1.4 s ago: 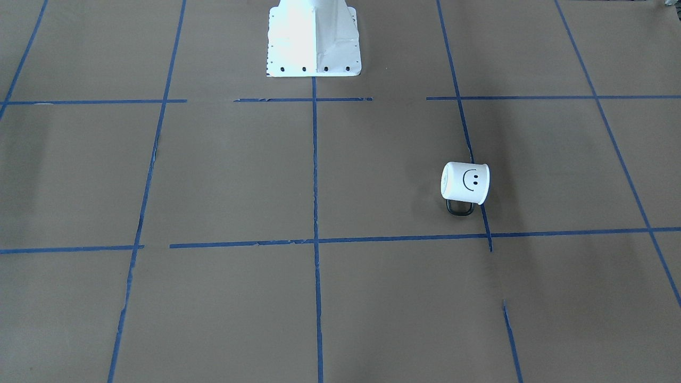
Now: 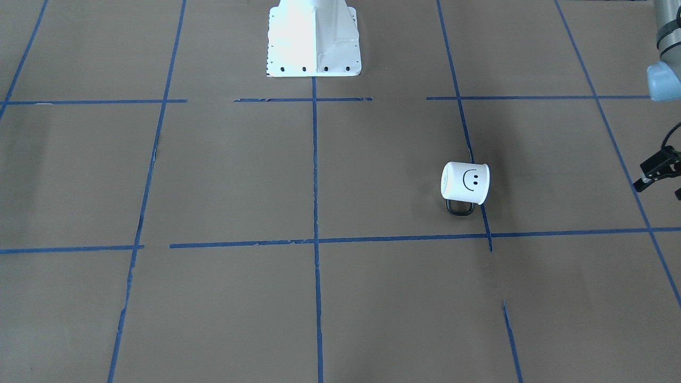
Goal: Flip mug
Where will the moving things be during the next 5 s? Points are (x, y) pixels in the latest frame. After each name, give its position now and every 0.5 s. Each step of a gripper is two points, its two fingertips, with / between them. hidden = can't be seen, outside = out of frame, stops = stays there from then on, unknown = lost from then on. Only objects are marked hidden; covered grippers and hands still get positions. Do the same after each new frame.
white smiley mug: (465, 185) (465, 185) (465, 185) (465, 185) (465, 185) (465, 185) (464, 184) (462, 183) (456, 180) (444, 175) (431, 170)
robot's left gripper: (675, 197)/(637, 189) (606, 197)/(575, 187) (574, 193)/(549, 181) (543, 183)/(527, 174) (509, 185)/(496, 176) (490, 185)/(476, 176) (482, 183)/(468, 173) (473, 181)/(462, 174) (465, 179)/(459, 175) (452, 176)/(451, 175) (436, 163)/(435, 163)

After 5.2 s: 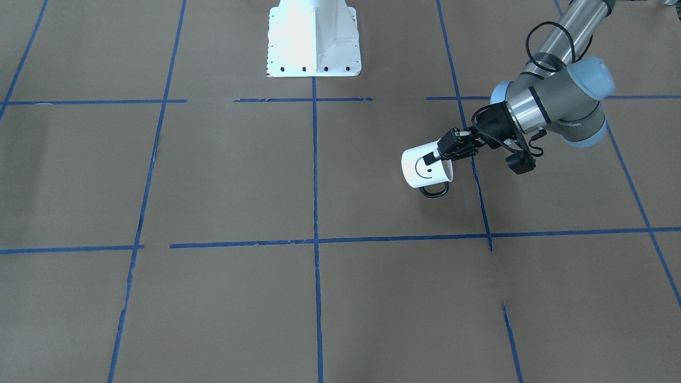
white smiley mug: (427, 168) (393, 165) (360, 162) (329, 160) (326, 161) (323, 162) (319, 163) (316, 163) stops
robot's left gripper: (425, 163)/(424, 162) (392, 159)/(390, 158) (340, 160)/(337, 160) (310, 156)/(306, 156) (303, 163)/(300, 163) (304, 164)/(301, 164) (301, 162)/(297, 162) (313, 155)/(276, 156) (329, 156)/(287, 153) (399, 165)/(354, 155) (502, 190)/(455, 174)

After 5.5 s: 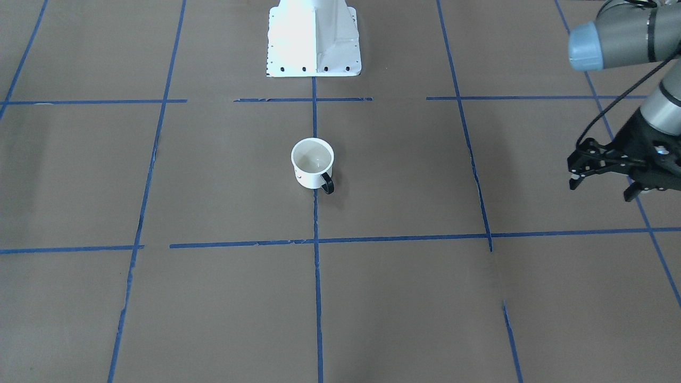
robot's left gripper: (623, 197)/(572, 186) outside/(659, 158) outside outside outside outside outside outside outside stops

